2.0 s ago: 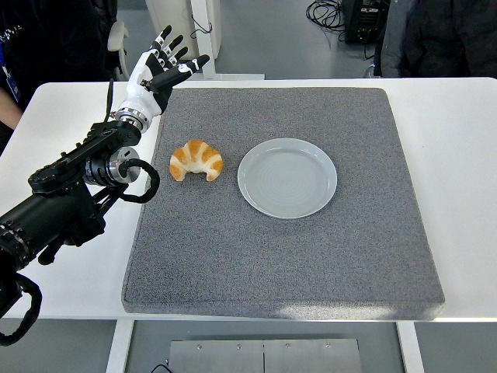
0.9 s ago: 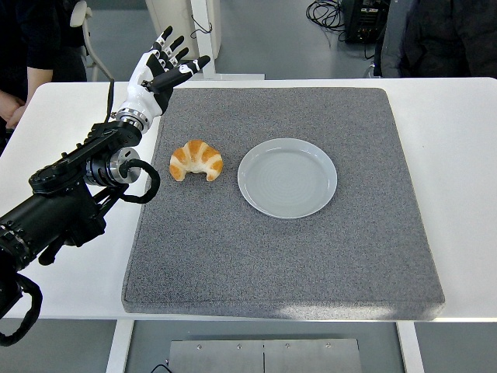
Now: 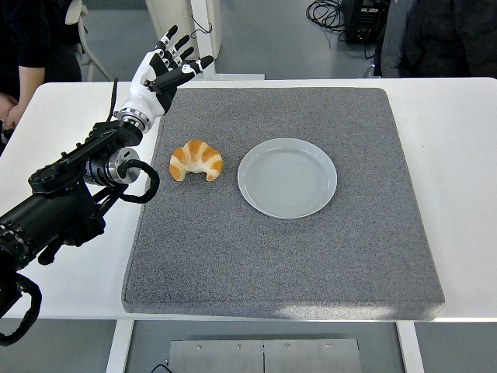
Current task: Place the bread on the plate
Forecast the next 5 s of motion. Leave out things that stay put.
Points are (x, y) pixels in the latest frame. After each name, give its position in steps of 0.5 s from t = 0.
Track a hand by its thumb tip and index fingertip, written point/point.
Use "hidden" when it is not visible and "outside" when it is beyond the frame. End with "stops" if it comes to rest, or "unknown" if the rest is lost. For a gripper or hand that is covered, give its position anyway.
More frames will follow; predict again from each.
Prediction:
croissant: (196, 159) (196, 159) (196, 159) (196, 159) (196, 159) (196, 159) (196, 159) (197, 159) (198, 157) (197, 143) (183, 110)
five-fingered robot hand: (212, 58)/(176, 26) (219, 49)/(182, 18) (227, 67)/(200, 6) (201, 126)/(197, 57) (184, 166)/(194, 98) (188, 175)/(199, 111) (202, 176)/(213, 115) (208, 175)/(220, 121) (210, 172)/(223, 139) (210, 156)/(222, 132) (196, 124)/(210, 99)

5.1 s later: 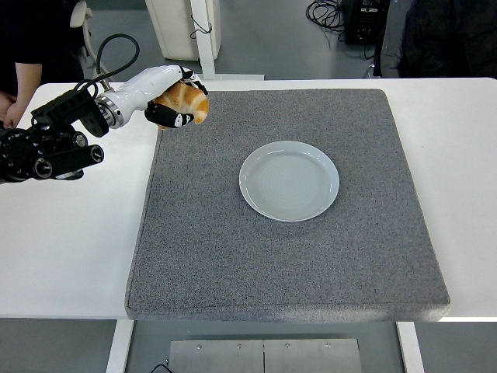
croissant: (181, 104) (185, 65) (230, 40) (306, 82) (292, 134) (294, 161) (291, 189) (286, 186) (282, 180) (283, 175) (285, 175)
five-fingered robot hand: (193, 118)/(207, 93) (199, 81)/(215, 55) (244, 58)/(262, 31) (318, 98)/(338, 73) (302, 148)/(321, 127) (302, 176)/(323, 156) (297, 204)/(321, 186) (293, 201)/(315, 183) (288, 195)/(315, 168) (290, 190)/(321, 143) (295, 162)/(314, 97)

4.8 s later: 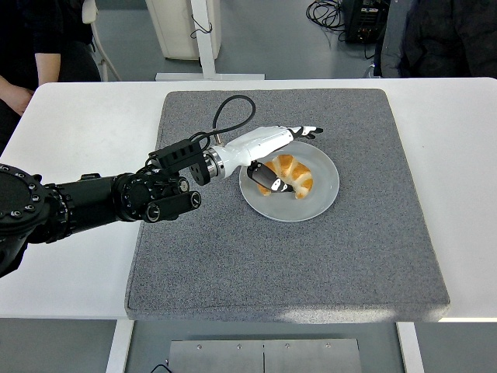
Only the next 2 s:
five-fingered robot hand: (294, 190)/(322, 130) (296, 126)/(304, 54) (279, 51)/(257, 3) (229, 16)/(189, 0) (201, 26)/(159, 1)

